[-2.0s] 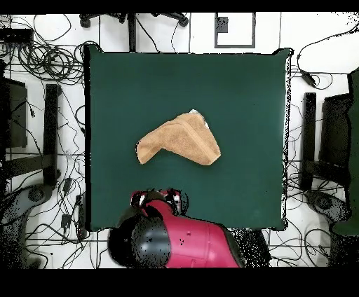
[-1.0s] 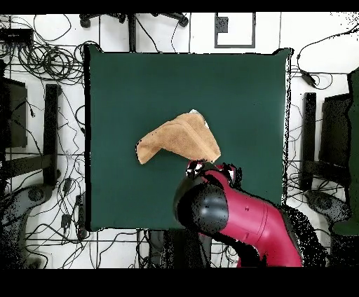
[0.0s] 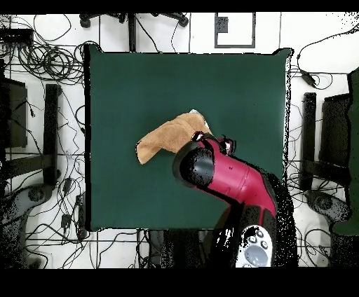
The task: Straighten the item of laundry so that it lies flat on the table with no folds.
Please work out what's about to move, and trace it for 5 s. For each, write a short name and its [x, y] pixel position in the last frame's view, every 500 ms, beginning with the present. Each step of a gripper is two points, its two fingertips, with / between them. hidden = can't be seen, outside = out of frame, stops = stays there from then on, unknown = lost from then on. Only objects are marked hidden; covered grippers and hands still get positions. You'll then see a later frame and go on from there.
gripper: [213, 133]/[225, 138] [214, 127]/[225, 132] [215, 119]/[226, 123] [215, 116]/[226, 121] [203, 118]/[214, 122] [186, 121]/[197, 126] [192, 132]/[202, 138] [198, 148]/[207, 155] [196, 155]/[205, 161] [204, 158]/[213, 165] [205, 159]/[213, 165]

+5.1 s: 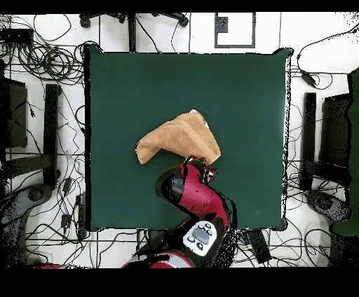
gripper: [206, 159]/[215, 165] [211, 160]/[219, 166] [211, 160]/[219, 166] [211, 157]/[219, 164] [213, 149]/[221, 156] [221, 143]/[229, 151] [217, 145]/[225, 153] [210, 150]/[218, 157] [212, 153]/[219, 161] [220, 152]/[228, 160] [221, 151]/[228, 158]

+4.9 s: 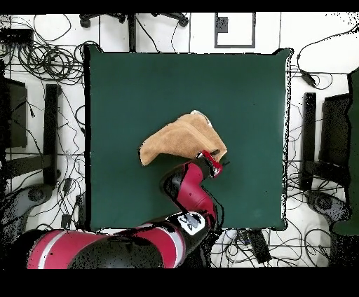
tan towel: [185, 139] [185, 138] [185, 138] [184, 138] [183, 138] [182, 136] [182, 134] [180, 133] [175, 135] [172, 136] [172, 136]
gripper: [221, 151]/[228, 159] [222, 149]/[229, 157] [221, 149]/[228, 158] [220, 149]/[226, 157] [217, 147]/[223, 156] [218, 149]/[218, 149] [218, 145]/[218, 145] [216, 143]/[216, 143] [205, 151]/[205, 151] [197, 155]/[197, 155] [197, 153]/[197, 153]

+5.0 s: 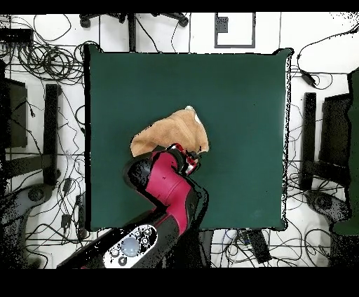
tan towel: [172, 136] [169, 138] [166, 145] [164, 148] [160, 156] [156, 166] [155, 175] stops
gripper: [197, 153]/[197, 153] [193, 157]/[193, 157] [186, 163]/[186, 163] [176, 167]/[176, 167] [164, 176]/[164, 176] [160, 193]/[160, 193] [158, 212]/[158, 212] [146, 218]/[146, 218] [149, 215]/[149, 215] [166, 195]/[166, 195] [173, 188]/[173, 188]

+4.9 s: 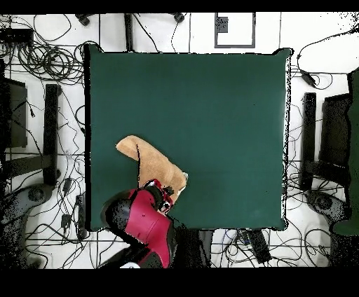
gripper: [173, 188]/[173, 188] [168, 188]/[168, 188] [164, 188]/[164, 188] [167, 186]/[167, 186] [165, 186]/[169, 194] [168, 184]/[172, 194] [167, 182]/[171, 191] [162, 174]/[167, 183] [156, 164]/[161, 173] [145, 151]/[150, 161] [139, 152]/[141, 163]

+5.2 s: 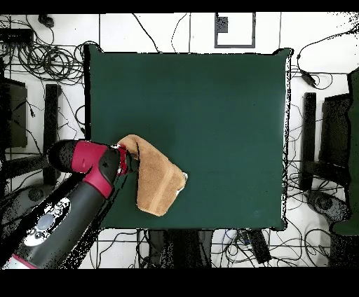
tan towel: [155, 175] [155, 176] [157, 177] [157, 176] [157, 176] [159, 174] [161, 173] [163, 171] [169, 167] [179, 161] [190, 156]
gripper: [138, 158]/[139, 169] [142, 170]/[140, 180] [145, 171]/[144, 181] [146, 171]/[144, 181] [147, 169]/[145, 179] [150, 166]/[148, 176] [152, 169]/[152, 169] [155, 167]/[155, 167] [160, 163]/[160, 163] [174, 157]/[174, 158] [184, 154]/[184, 155]

